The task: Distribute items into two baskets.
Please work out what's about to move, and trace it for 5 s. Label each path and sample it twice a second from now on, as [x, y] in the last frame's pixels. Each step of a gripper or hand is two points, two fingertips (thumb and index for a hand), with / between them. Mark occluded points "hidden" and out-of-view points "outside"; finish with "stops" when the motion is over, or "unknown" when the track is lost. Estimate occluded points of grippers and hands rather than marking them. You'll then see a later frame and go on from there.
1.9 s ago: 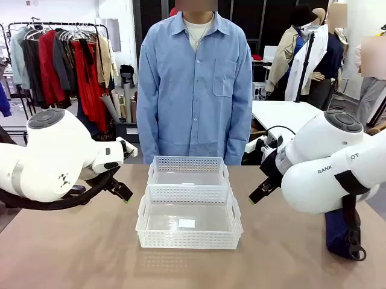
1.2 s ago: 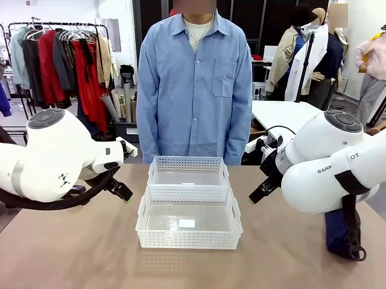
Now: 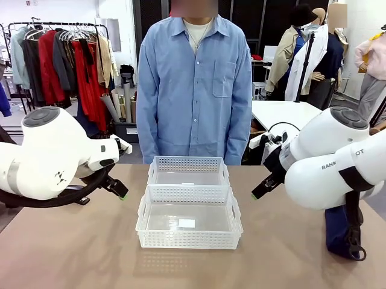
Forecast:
hand on the right: outside outside outside outside [229, 164]/[232, 169] [234, 143]/[236, 148] [263, 117]/[268, 125] [293, 152]/[323, 159] [293, 169]/[323, 179] [291, 166]/[321, 175] [295, 169]/[325, 179]
robot's left gripper: [124, 197]/[103, 186] [114, 186]/[95, 176] [67, 172]/[54, 162] [59, 154]/[46, 149] [41, 152]/[33, 145] [37, 147]/[30, 140] stops
robot's right gripper: [272, 184]/[254, 197] [291, 170]/[271, 180] [331, 159]/[312, 168] [357, 161]/[343, 166] [374, 150]/[363, 150] [384, 151]/[373, 150] [385, 153]/[374, 150] [385, 154]/[374, 152] stops

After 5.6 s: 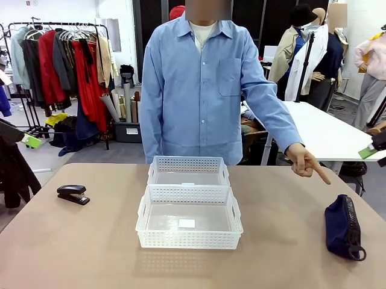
navy blue zippered pouch: [343, 228] [343, 228] [343, 228] [343, 228] [343, 228] [343, 228] [343, 228] [343, 228] [343, 228] [344, 223] [341, 184]
hand on the right: [300, 172]/[330, 184] [301, 171]/[330, 183] [301, 170]/[330, 182] [300, 171]/[330, 182] [299, 171]/[329, 182] [299, 172]/[329, 182] [299, 172]/[328, 182] [293, 168]/[319, 178] [274, 151]/[288, 158] [233, 169]/[238, 174] outside
robot's right gripper: [379, 167]/[360, 157] [378, 185]/[350, 173] [380, 199]/[346, 186] [374, 212]/[339, 198] [368, 216]/[334, 203] [365, 224]/[332, 211] [361, 230]/[329, 218] [351, 231]/[335, 224] [345, 230]/[342, 229] [346, 225]/[344, 224] [342, 188]/[341, 188]

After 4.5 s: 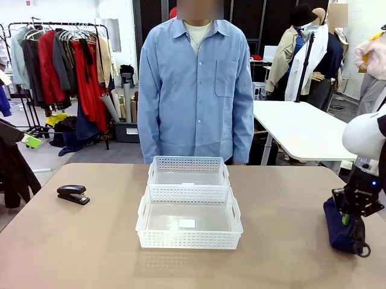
navy blue zippered pouch: [344, 223] [341, 184] [324, 161] [329, 145] stops
hand on the left: outside outside outside outside outside outside [195, 72]/[193, 75] [199, 128]/[186, 133] [197, 127]/[185, 134] [196, 128]/[184, 136] [196, 131]/[184, 139]
robot's right gripper: [346, 225]/[344, 224] [342, 188]/[341, 188] [325, 163]/[325, 164] [331, 148]/[331, 149] stops

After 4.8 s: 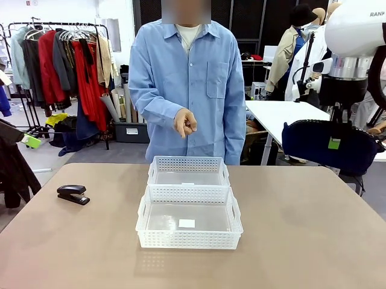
navy blue zippered pouch: [330, 145] [326, 144] [303, 152] [282, 158] [263, 168] [282, 181] [310, 195] [317, 199] stops
hand on the left: [195, 130]/[183, 138] [197, 133]/[184, 141] [198, 134]/[186, 143] [198, 134]/[186, 143] [204, 133]/[192, 125] [205, 125]/[192, 110] [205, 115]/[191, 98] [206, 114]/[193, 97] [209, 116]/[195, 100] [207, 110]/[197, 101] [201, 103]/[195, 109]
robot's right gripper: [333, 148]/[333, 149] [328, 147]/[328, 148] [307, 153]/[307, 154] [285, 159]/[285, 160] [266, 170]/[267, 171] [251, 180]/[252, 181] [309, 196]/[310, 197] [321, 199]/[323, 200] stops

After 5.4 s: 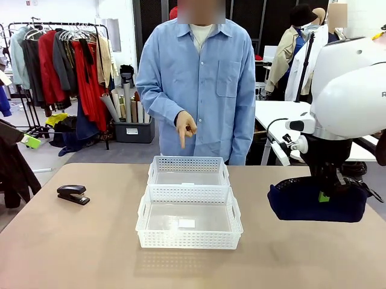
navy blue zippered pouch: [318, 199] [318, 199] [315, 196] [301, 181] [281, 162] [261, 152] [237, 144] [219, 147] [210, 152] [202, 158] [197, 163]
hand on the left: [195, 133]/[183, 148] [193, 132]/[182, 148] [192, 133]/[182, 149] [192, 132]/[182, 148] [194, 130]/[183, 146] [197, 130]/[186, 145] [197, 130]/[185, 145] [195, 131]/[183, 145] [192, 129]/[181, 143] [190, 128]/[180, 142] [188, 126]/[180, 140]
robot's right gripper: [322, 199]/[323, 201] [322, 199]/[323, 201] [321, 199]/[322, 201] [305, 179]/[306, 181] [285, 160]/[286, 161] [265, 152]/[266, 153] [242, 146]/[242, 147] [221, 149]/[222, 150] [210, 156]/[211, 157] [206, 161]/[206, 162] [201, 164]/[202, 164]

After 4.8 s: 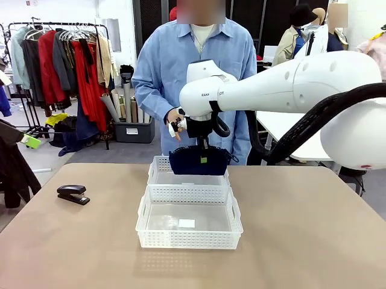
navy blue zippered pouch: [199, 160] [195, 167] [192, 173] stops
robot's right gripper: [203, 162]/[203, 163] [199, 168]/[199, 169] [197, 175]/[197, 176] [196, 171]/[197, 176] [197, 152]/[199, 162] [200, 147]/[202, 158] [199, 148]/[202, 160] [199, 148]/[202, 159] [202, 146]/[203, 157] [219, 139]/[216, 149] [261, 142]/[256, 152]

